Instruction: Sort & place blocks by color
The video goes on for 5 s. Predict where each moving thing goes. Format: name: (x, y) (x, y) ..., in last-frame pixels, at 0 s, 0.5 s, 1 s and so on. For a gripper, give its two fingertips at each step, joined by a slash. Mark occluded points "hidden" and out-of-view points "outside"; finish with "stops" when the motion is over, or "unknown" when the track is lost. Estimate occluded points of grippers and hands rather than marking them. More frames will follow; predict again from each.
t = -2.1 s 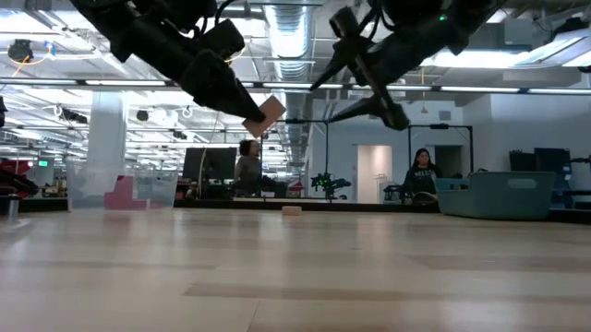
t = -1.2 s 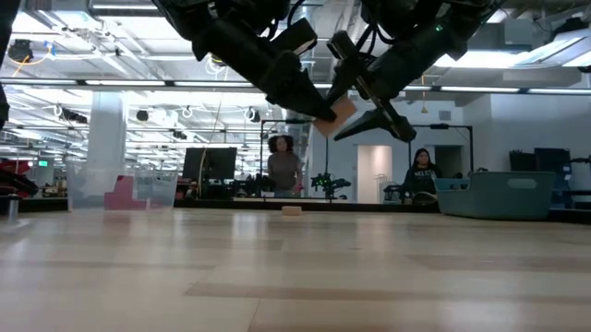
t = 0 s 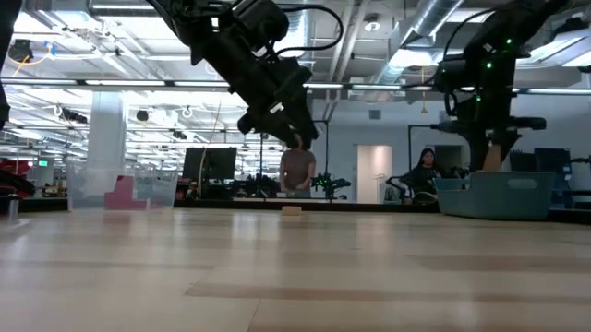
robot's left gripper: (299, 145)/(316, 137) (291, 153)/(311, 142) (282, 160)/(302, 151) (261, 172)/(277, 169) (298, 149)/(300, 150) (284, 197)/(283, 197) (294, 197)/(293, 202) (296, 202)/(294, 207) (294, 203)/(290, 208) (285, 212)/(281, 215) (298, 187)/(297, 189)
robot's right gripper: (479, 169)/(492, 168) (470, 196)/(485, 195) (464, 201)/(484, 201) (447, 167)/(475, 171) (419, 86)/(439, 108) (408, 57)/(425, 86) (404, 71)/(422, 99) (405, 69)/(422, 97) (403, 65)/(421, 95) stops

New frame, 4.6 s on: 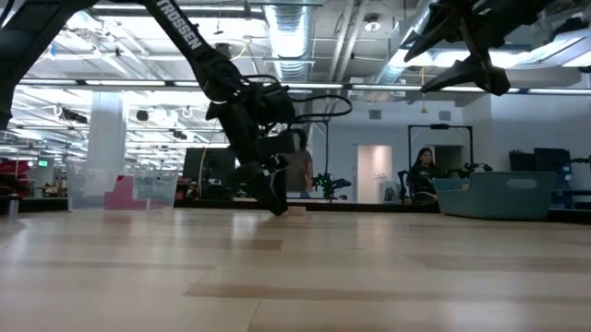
small wooden block: (296, 210) (296, 210) (301, 212) (275, 210) (271, 211) (271, 211) (286, 188) (337, 90) (356, 60) (376, 74) (424, 108)
robot's left gripper: (283, 214)/(279, 217) (302, 183)/(302, 185) (296, 205)/(299, 208) (277, 200)/(275, 203) (276, 200)/(271, 201) (271, 219)/(267, 222) (286, 196)/(285, 196) (345, 91)/(342, 88) (360, 64)/(357, 61) (361, 64)/(359, 60) (348, 81)/(351, 75)
robot's right gripper: (403, 60)/(421, 92) (403, 60)/(421, 91) (402, 54)/(420, 87) (402, 54)/(419, 87) (402, 51)/(418, 85) (402, 44)/(418, 79) (392, 69)/(414, 100) (358, 61)/(377, 96) (348, 43)/(363, 79) (351, 59)/(355, 70) (395, 97)/(400, 103)

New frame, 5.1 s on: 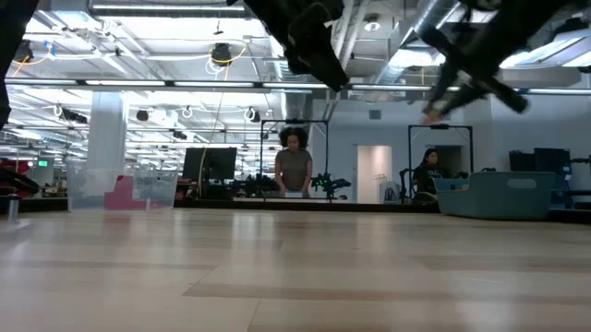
small wooden block: (434, 115) (477, 160) (490, 172) hidden hidden hidden hidden hidden hidden hidden hidden
robot's left gripper: (341, 88)/(346, 82) (319, 105)/(330, 96) (312, 110)/(324, 100) (302, 114)/(320, 105) (316, 74)/(338, 62) (286, 33)/(306, 3) (352, 5)/outside (513, 73)/(589, 29) outside outside outside
robot's right gripper: (417, 109)/(423, 114) (464, 155)/(471, 157) (477, 193)/(483, 192) (471, 208)/(484, 205) (459, 185)/(473, 184) (415, 107)/(425, 117) (485, 23)/(486, 49) outside outside/(532, 11) outside/(540, 19) (538, 4)/(533, 24)

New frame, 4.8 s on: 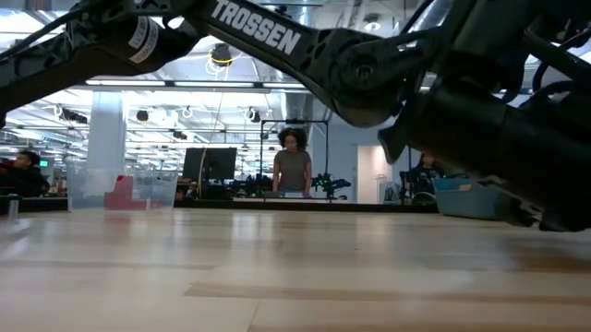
wooden triangular block: hidden hidden hidden hidden hidden hidden hidden hidden hidden (481, 118) (475, 143)
robot's left gripper: outside outside outside (523, 33)/outside (490, 40)/outside (479, 31)/outside outside outside outside (347, 17)/(347, 17) (327, 39)/(327, 39)
robot's right gripper: outside/(541, 21) outside outside outside outside outside outside outside outside (489, 120)/(488, 129) (462, 145)/(470, 147)

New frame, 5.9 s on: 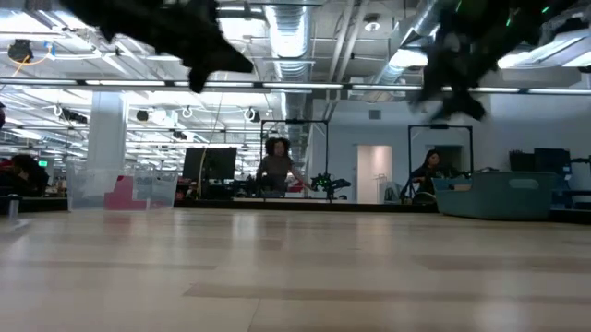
robot's left gripper: (260, 73)/(260, 73) (191, 75)/(191, 75) (170, 57)/(170, 57) (159, 58)/(158, 58) (156, 73)/(156, 73) (157, 80)/(157, 80) stops
robot's right gripper: (413, 122)/(428, 136) outside (481, 11)/(480, 11) (489, 24)/(489, 24) (487, 41)/(487, 41) (486, 70)/(482, 73) stops

